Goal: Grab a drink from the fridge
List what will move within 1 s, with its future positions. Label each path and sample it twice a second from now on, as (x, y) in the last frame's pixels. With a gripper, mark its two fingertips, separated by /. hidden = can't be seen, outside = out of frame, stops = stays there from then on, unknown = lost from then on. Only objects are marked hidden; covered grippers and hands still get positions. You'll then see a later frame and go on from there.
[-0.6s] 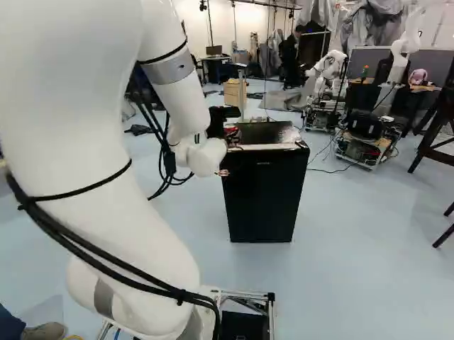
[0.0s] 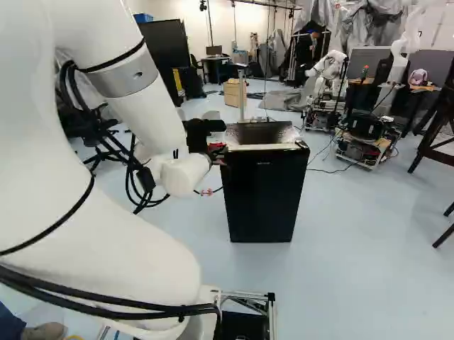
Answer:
robot's right gripper: (214, 146)/(226, 146) (209, 156)/(221, 156) (207, 160)/(219, 160)

